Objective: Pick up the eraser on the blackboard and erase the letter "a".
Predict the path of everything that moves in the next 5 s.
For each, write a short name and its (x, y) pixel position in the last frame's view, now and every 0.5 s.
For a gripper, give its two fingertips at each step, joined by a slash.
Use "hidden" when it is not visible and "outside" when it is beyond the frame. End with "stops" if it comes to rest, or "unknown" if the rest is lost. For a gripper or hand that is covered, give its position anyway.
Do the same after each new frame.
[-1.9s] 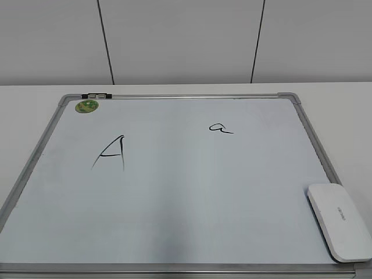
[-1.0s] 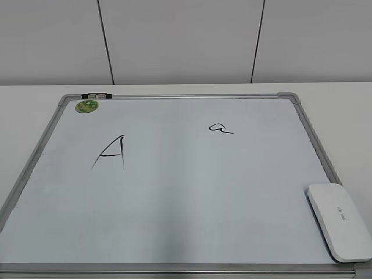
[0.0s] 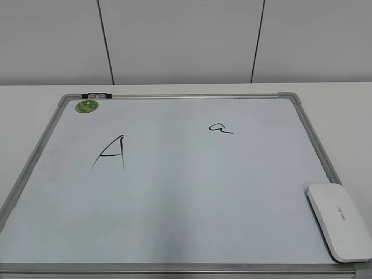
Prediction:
robot's left gripper: outside outside outside outside/(28, 132) (8, 143)/(39, 144) (24, 142)/(50, 143) (30, 144)/(51, 144) (26, 145)/(44, 144) (34, 147)/(48, 145) (36, 147)/(47, 146) (37, 153)/(48, 151)

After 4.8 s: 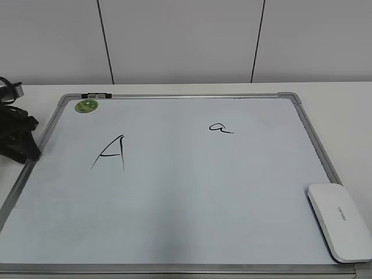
white whiteboard eraser: (340, 223) (340, 223) (340, 223) (340, 223) (340, 223) (340, 223) (340, 223) (340, 223) (340, 223) (340, 223) (340, 213)
robot's right gripper: outside outside outside outside outside outside (344, 220)/outside (321, 218)/(360, 216) (317, 224)/(355, 222) (321, 224)/(352, 222) (322, 224)/(353, 221)

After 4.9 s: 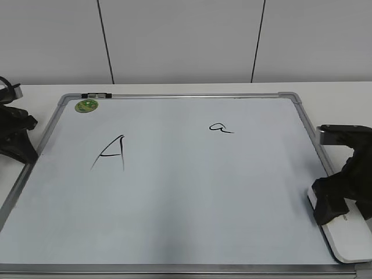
white whiteboard eraser: (341, 223) (338, 182) (312, 140) (267, 115) (249, 121) (242, 124) (234, 126) (215, 131) (209, 134) (215, 132) (234, 118)
robot's right gripper: (321, 224)/(352, 221) (324, 211)/(355, 209) (300, 125)/(329, 123) (246, 115)/(269, 110) (229, 120)/(249, 115) (226, 121)/(246, 116) (224, 124)/(244, 119) (198, 133)/(217, 125) (195, 135)/(214, 126) (199, 133)/(219, 125) (222, 126)/(242, 120)

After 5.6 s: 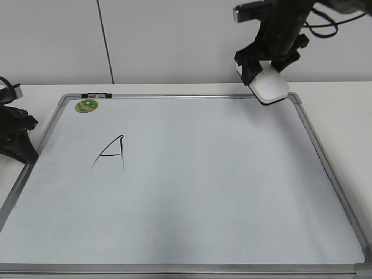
white whiteboard eraser: (263, 80) (304, 83) (334, 134) (328, 150) (316, 153) (313, 155) stops
robot's left gripper: (41, 153)/(43, 153) (41, 153)/(43, 153) (42, 153)/(44, 152) (42, 153)/(44, 152) (42, 153)/(44, 152) (42, 153)/(44, 152) (35, 146)/(51, 143) (30, 96)/(51, 92) outside/(21, 13) outside outside
robot's right gripper: (245, 87)/(267, 80) (282, 81)/(310, 73) (316, 134)/(348, 130) (309, 146)/(339, 147) (296, 149)/(324, 150) (295, 144)/(326, 145) (300, 113)/(330, 112) (306, 91)/(338, 90) (342, 18)/outside outside outside

